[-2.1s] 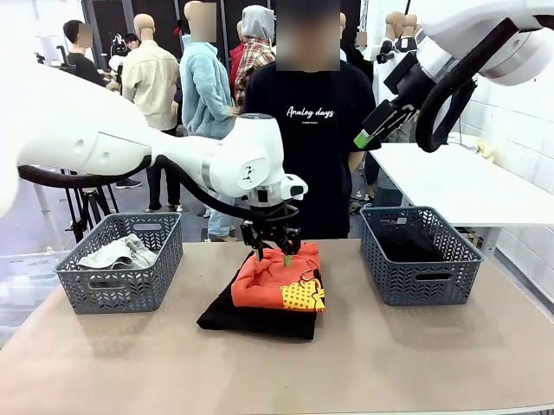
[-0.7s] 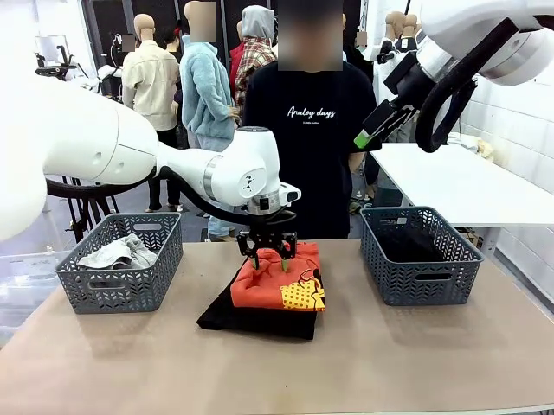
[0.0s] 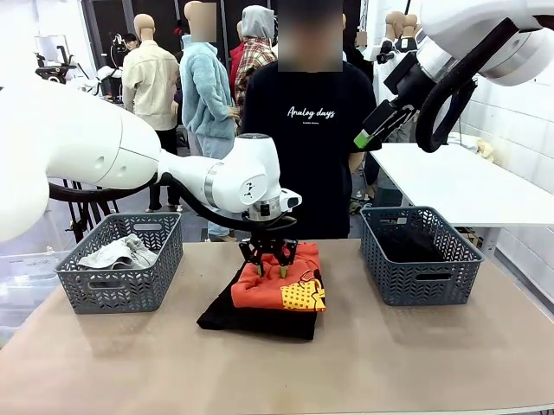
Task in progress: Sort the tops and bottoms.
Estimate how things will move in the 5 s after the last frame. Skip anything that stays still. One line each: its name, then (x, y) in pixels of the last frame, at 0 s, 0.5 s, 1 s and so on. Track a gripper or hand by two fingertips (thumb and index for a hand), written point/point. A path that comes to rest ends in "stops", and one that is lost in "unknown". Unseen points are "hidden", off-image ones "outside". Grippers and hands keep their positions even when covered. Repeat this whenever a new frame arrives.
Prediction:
orange top with yellow print: (278, 278) (278, 278) (278, 277) (271, 255) (270, 254) (261, 229) (248, 188) (222, 172) (229, 175) (238, 176) (245, 176)
robot's left gripper: (284, 277)/(262, 275) (278, 279)/(272, 278) (274, 277)/(273, 277) (257, 232)/(256, 232) (253, 224)/(252, 224) (241, 192)/(240, 192) (229, 136)/(227, 136) (229, 92)/(228, 92) (229, 99)/(227, 98) stops

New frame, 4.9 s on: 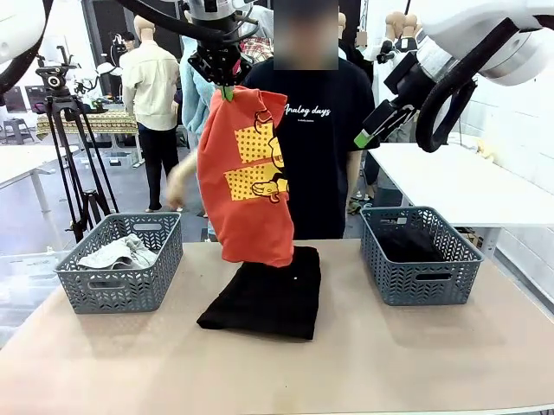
orange top with yellow print: (245, 176) (244, 176) (240, 175) (234, 175) (216, 160) (166, 141) (135, 151) (137, 158) (117, 157) (98, 166) (101, 190)
hand on the left: (182, 206)/(172, 211) (154, 188)/(144, 199) (133, 173)/(123, 189) (134, 172)/(125, 188) (134, 168)/(125, 183) (134, 165)/(127, 180) (135, 166)/(128, 182) (137, 167)/(130, 182) (150, 165)/(145, 180) (202, 186)/(199, 197) (246, 213)/(242, 219)
robot's left gripper: (229, 99)/(227, 98) (229, 99)/(227, 98) (229, 99)/(227, 98) (229, 99)/(227, 98) (212, 81)/(210, 81) (153, 64)/(152, 63) (123, 70)/(122, 70) (133, 72)/(132, 72) (99, 81)/(97, 81) (84, 80)/(82, 80) (92, 120)/(91, 120)

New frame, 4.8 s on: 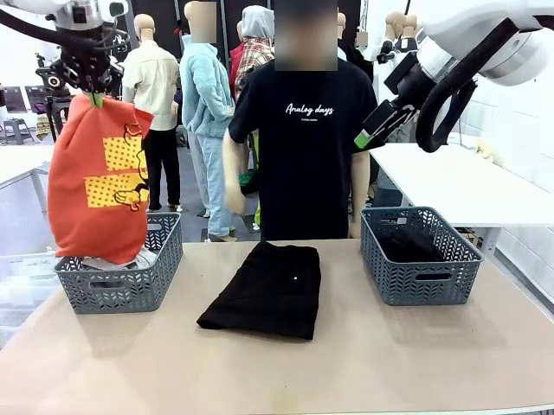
orange top with yellow print: (100, 180) (103, 204) (107, 229) (109, 239) (110, 243) (113, 251) stops
hand on the left: (242, 210)/(239, 216) (250, 216)/(247, 222) (258, 222)/(255, 228) outside outside outside outside outside outside outside outside
robot's left gripper: (98, 105)/(96, 105) (84, 152)/(83, 152) (102, 196)/(101, 196) (101, 202)/(100, 202) (108, 209)/(107, 209) (131, 230)/(130, 231) (132, 238)/(130, 238) (137, 225)/(120, 227) (142, 220)/(111, 223) stops

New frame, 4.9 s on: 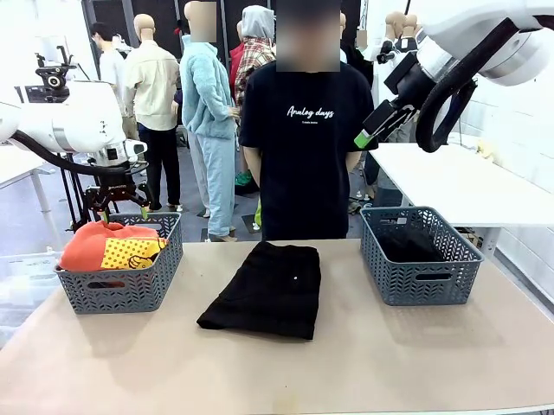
robot's left gripper: (144, 219)/(109, 222) (144, 219)/(109, 222) (145, 213)/(111, 217) (150, 171)/(116, 171) (159, 181)/(126, 182) (163, 163)/(131, 164) (149, 163)/(117, 164) stops
robot's right gripper: (380, 139)/(358, 145) (380, 139)/(358, 145) (380, 139)/(358, 145) (380, 139)/(358, 145) (380, 139)/(358, 145) (380, 139)/(358, 145) (380, 139)/(358, 145) (380, 139)/(358, 145) (367, 141)/(346, 148) (309, 190)/(291, 196) (306, 198)/(288, 204)

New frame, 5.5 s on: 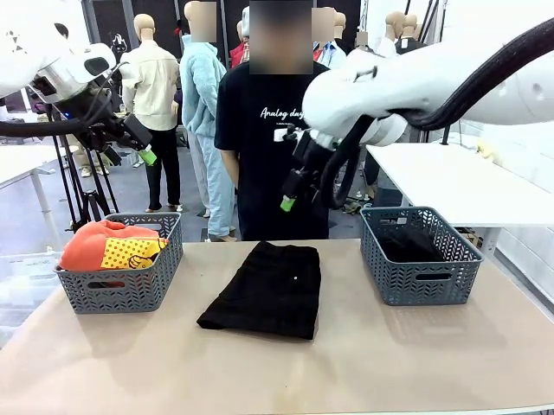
black shorts: (267, 292) (267, 292) (267, 292) (267, 292) (267, 292) (267, 292) (267, 292) (267, 292) (268, 291) (268, 290) (271, 278)
robot's right gripper: (308, 200)/(286, 208) (292, 238)/(262, 247) (299, 253)/(269, 262) (299, 254)/(267, 262) (297, 266)/(264, 273) (300, 273)/(268, 277) (299, 275)/(267, 276) (297, 283)/(273, 283) (290, 283)/(281, 283) (289, 283)/(283, 283) (282, 249)/(275, 249)

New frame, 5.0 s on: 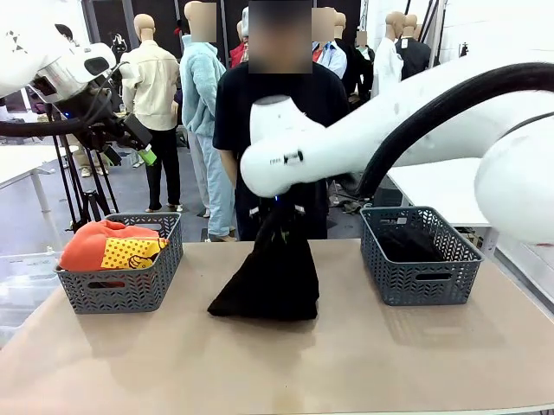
black shorts: (271, 278) (274, 275) (276, 248) (274, 230) (268, 219) stops
hand on the right: outside outside outside outside outside outside (332, 233)/(340, 236) (377, 200)/(385, 207) (403, 162)/(411, 173) (396, 169)/(404, 185) (396, 170)/(405, 186)
robot's right gripper: (282, 249)/(275, 249) (282, 238)/(275, 238) (282, 227)/(275, 228) (270, 168)/(263, 169) stops

